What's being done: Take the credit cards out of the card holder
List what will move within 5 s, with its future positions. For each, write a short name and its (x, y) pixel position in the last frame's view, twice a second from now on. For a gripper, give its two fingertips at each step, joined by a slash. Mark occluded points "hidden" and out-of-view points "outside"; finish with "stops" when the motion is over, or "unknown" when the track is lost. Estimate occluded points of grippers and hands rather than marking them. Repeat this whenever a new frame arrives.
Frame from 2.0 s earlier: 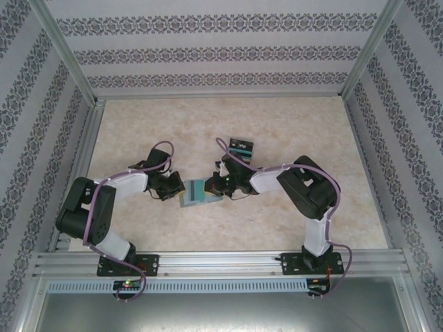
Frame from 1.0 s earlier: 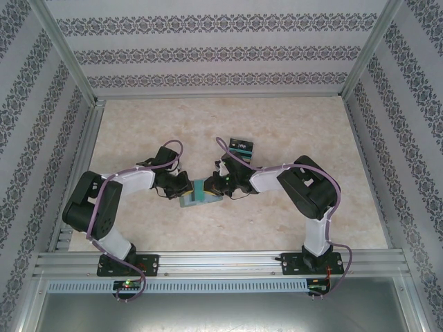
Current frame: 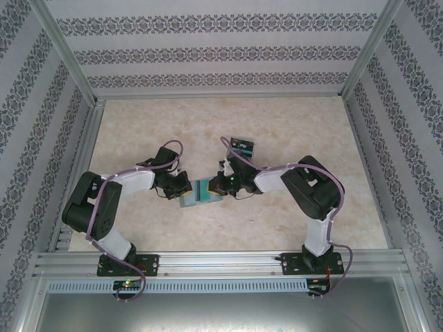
teal credit card: (203, 190) (214, 184) (226, 170) (235, 152) (239, 151) hidden hidden hidden (242, 152) stops
robot's left gripper: (191, 191)/(191, 191) (189, 191)/(189, 191) (177, 185)/(187, 180) (163, 179)/(183, 168) (161, 179)/(181, 169) (160, 180)/(181, 169) (160, 180)/(181, 169) (160, 180)/(181, 170) (160, 181)/(181, 170) (178, 185)/(186, 180) (191, 190)/(197, 188)
robot's right gripper: (208, 190)/(209, 190) (222, 187)/(222, 187) (228, 169)/(228, 169) (240, 146)/(240, 145) (241, 147)/(241, 146) (241, 152)/(241, 152) (242, 156)/(242, 156) (245, 153)/(247, 149) (247, 151)/(249, 147) (230, 166)/(230, 165) (223, 186)/(224, 186)

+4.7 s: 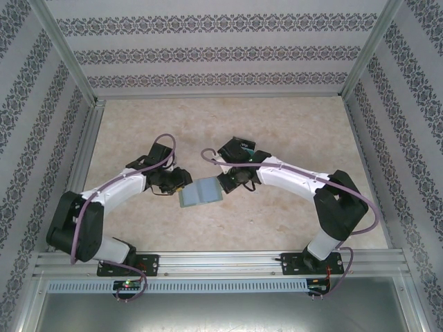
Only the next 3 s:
robot's left gripper: (184, 186)/(191, 183) (189, 192)/(194, 190) (181, 195)/(187, 192) (164, 194)/(183, 186) (127, 174)/(152, 164) (107, 173)/(132, 167) (122, 162)/(146, 158)
robot's right gripper: (225, 182)/(225, 182) (222, 185)/(223, 185) (221, 186)/(222, 186) (223, 188)/(229, 186) (257, 168)/(281, 168) (299, 160)/(325, 166) (295, 152)/(319, 156)

